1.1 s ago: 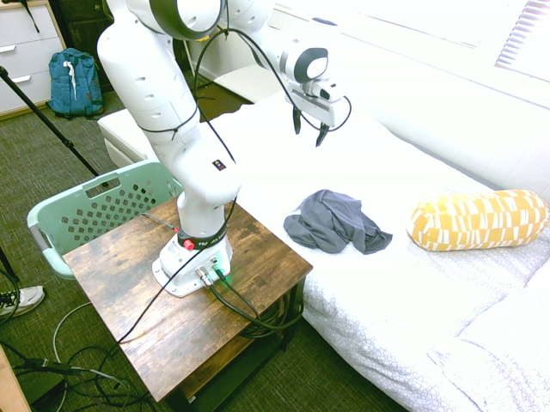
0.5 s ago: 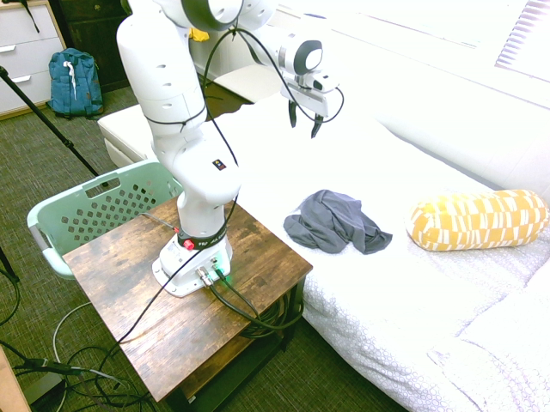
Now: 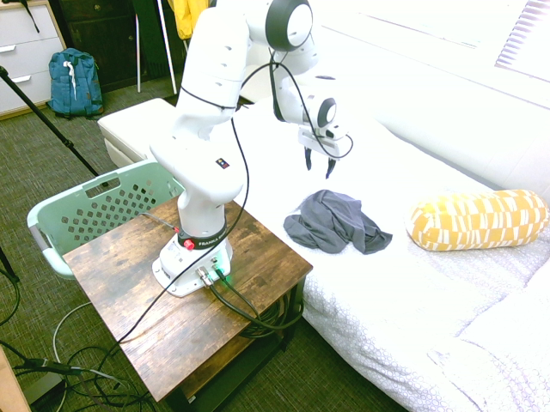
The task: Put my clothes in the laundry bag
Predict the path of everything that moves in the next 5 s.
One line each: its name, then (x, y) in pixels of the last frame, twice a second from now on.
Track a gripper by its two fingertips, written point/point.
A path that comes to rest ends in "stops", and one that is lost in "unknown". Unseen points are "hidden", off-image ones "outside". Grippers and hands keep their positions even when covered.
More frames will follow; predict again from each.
grey shirt: (335, 223) (335, 223) (335, 223) (335, 223) (334, 223) (333, 222) (330, 217) (308, 181) (253, 161) (198, 173) (144, 189)
robot gripper: (308, 170)/(327, 179) (319, 195)/(336, 204) (314, 210)/(330, 219) (310, 212)/(325, 221) (310, 213)/(320, 219) (312, 214)/(316, 216) (309, 202)/(313, 205) (300, 144)/(304, 145) (228, 112)/(233, 113) (172, 128)/(177, 127) (119, 150)/(125, 148)

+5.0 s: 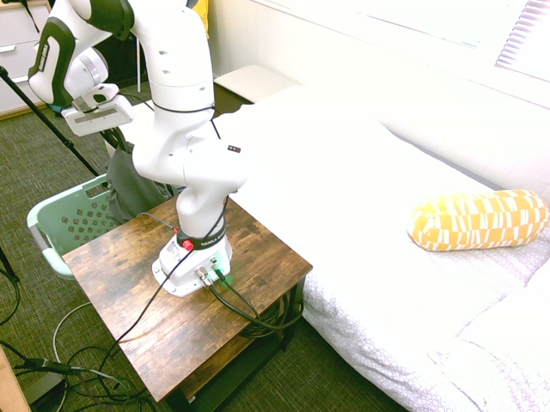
robot gripper: (119, 150)/(125, 148) (144, 156)/(150, 155) (168, 162)/(174, 161) (191, 168)/(197, 168) (201, 175)/(206, 175) (211, 181)/(216, 182) (209, 182)/(223, 184) (203, 180)/(225, 183) (191, 179)/(213, 181) (170, 179)/(194, 178) (158, 179)/(182, 176)

